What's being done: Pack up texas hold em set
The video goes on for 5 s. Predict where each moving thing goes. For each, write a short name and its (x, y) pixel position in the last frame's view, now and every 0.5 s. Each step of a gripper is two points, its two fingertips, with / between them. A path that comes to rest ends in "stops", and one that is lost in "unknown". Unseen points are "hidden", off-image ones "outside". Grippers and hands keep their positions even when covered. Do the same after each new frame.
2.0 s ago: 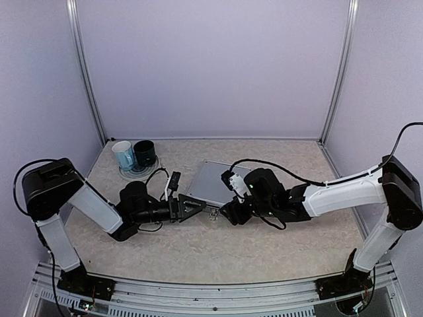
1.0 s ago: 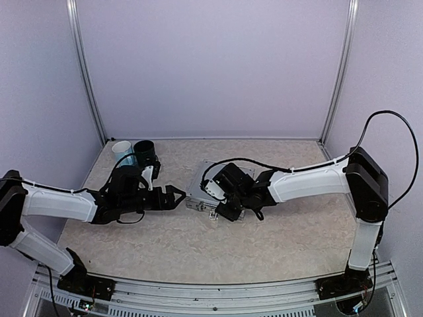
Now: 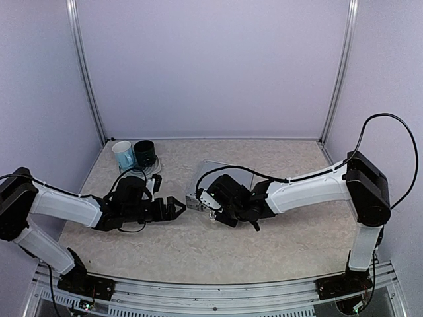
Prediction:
aluminum poker case: (219, 188) (219, 188) (219, 188) (219, 188) (215, 192) (211, 196) (206, 200) (201, 204) stops
robot's left gripper: (166, 211)/(185, 207) (166, 214)/(185, 211) (169, 193)/(186, 188) (188, 189)/(204, 184) (190, 196)/(202, 192) (173, 210)/(188, 206) (155, 213)/(174, 211) (184, 231)/(202, 232) (195, 237)/(215, 237) (190, 238)/(211, 237) (192, 236)/(214, 236)
robot's right gripper: (221, 210)/(224, 203) (219, 204)/(220, 202) (232, 200)/(249, 187) (231, 198)/(249, 195) (229, 199)/(244, 199) (214, 215)/(231, 212) (224, 226)/(243, 220) (223, 232)/(239, 223) (227, 237)/(243, 228) (230, 237)/(246, 228) (232, 239)/(247, 229)

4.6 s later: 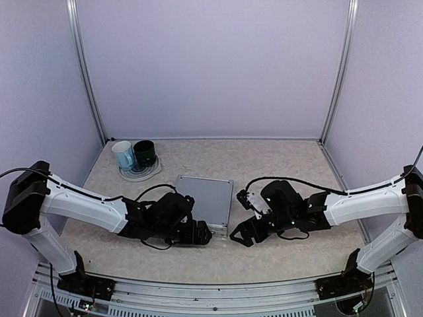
robot's left gripper: (189, 237)/(211, 236) (193, 236)/(215, 236) (193, 236)/(211, 234) (193, 235)/(207, 229) (193, 235)/(207, 229) (192, 234)/(212, 233) (190, 233)/(212, 233) (195, 232)/(216, 232) (200, 235)/(219, 231) (201, 233)/(217, 228) (199, 233)/(213, 227)

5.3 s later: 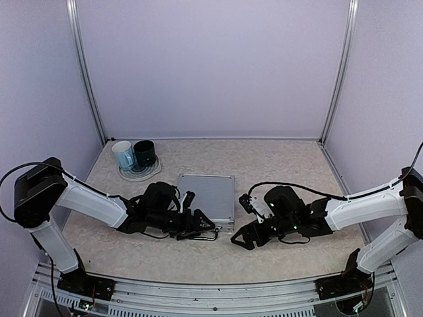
robot's left gripper: (200, 232)/(214, 226) (204, 230)/(217, 221) (204, 231)/(218, 225) (202, 231)/(216, 225) (204, 229)/(215, 220) (209, 224)/(217, 211) (197, 221)/(211, 210) (188, 225)/(206, 221) (178, 191)/(194, 189) (186, 195)/(201, 195) (184, 193)/(200, 194)
robot's right gripper: (231, 241)/(246, 232) (231, 240)/(246, 232) (233, 234)/(247, 225) (226, 216)/(237, 205) (219, 215)/(228, 204) (218, 215)/(225, 204) (216, 215)/(223, 205) (218, 216)/(225, 206) (214, 226)/(220, 215) (200, 244)/(206, 235) (197, 243)/(206, 238)

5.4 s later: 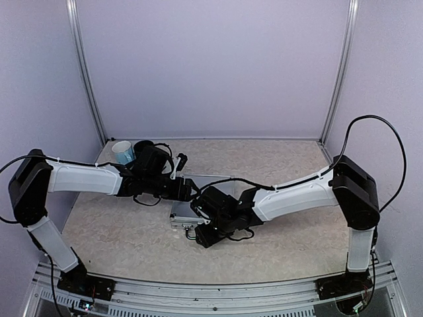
robot's left gripper: (185, 192)/(200, 193) (185, 192)/(200, 193) (185, 193)/(200, 194) (183, 192)/(198, 194) (173, 189)/(188, 190) (168, 196)/(184, 197) (168, 219)/(182, 222) (171, 223)/(186, 226) (172, 224)/(186, 226) (174, 210)/(188, 212) (180, 206)/(194, 207)
robot's right gripper: (197, 241)/(208, 236) (195, 240)/(206, 235) (195, 238)/(205, 235) (196, 237)/(205, 234) (197, 235)/(205, 233) (198, 234)/(205, 232) (200, 231)/(206, 229) (201, 229)/(207, 227) (199, 224)/(204, 221) (200, 230)/(205, 227) (200, 231)/(209, 227)

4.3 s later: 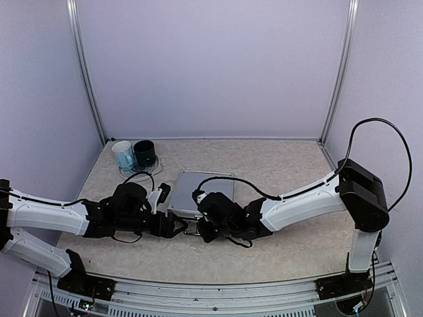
robot's left gripper: (173, 223)/(187, 225) (178, 198)/(192, 199) (172, 223)/(185, 224) (161, 226)/(178, 223) (160, 226)/(175, 221) (164, 230)/(180, 226) (175, 230)/(192, 225) (190, 229)/(201, 220) (195, 221)/(202, 212) (191, 217)/(201, 210) (174, 223)/(189, 218)
robot's right gripper: (199, 225)/(204, 222) (199, 231)/(206, 227) (211, 232)/(225, 226) (205, 237)/(218, 233) (205, 233)/(216, 231) (204, 228)/(214, 226) (208, 237)/(222, 234) (214, 230)/(230, 225) (215, 232)/(229, 224) (216, 227)/(232, 215) (228, 182)/(248, 173)

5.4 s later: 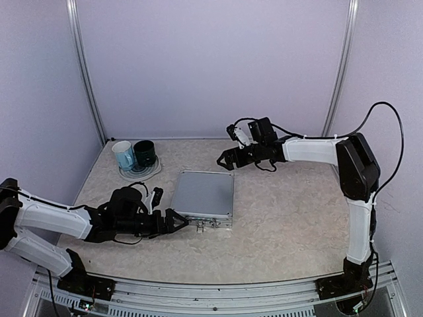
aluminum poker case: (203, 199) (203, 199) (200, 205) (187, 217) (184, 221) stops
robot's left gripper: (171, 228)/(188, 222) (168, 231)/(186, 225) (168, 233)/(186, 225) (152, 237)/(169, 227) (150, 238)/(169, 229) (153, 238)/(171, 231) (156, 237)/(174, 233) (151, 237)/(169, 234) (139, 230)/(156, 221) (133, 235)/(150, 224) (137, 240)/(153, 230)
robot's right gripper: (219, 162)/(235, 157) (218, 175)/(229, 171) (223, 187)/(232, 184) (211, 216)/(223, 211) (210, 213)/(223, 208) (211, 215)/(224, 209) (214, 213)/(228, 206) (194, 219)/(212, 203) (171, 251)/(187, 229) (166, 246)/(182, 226) (167, 244)/(183, 227)

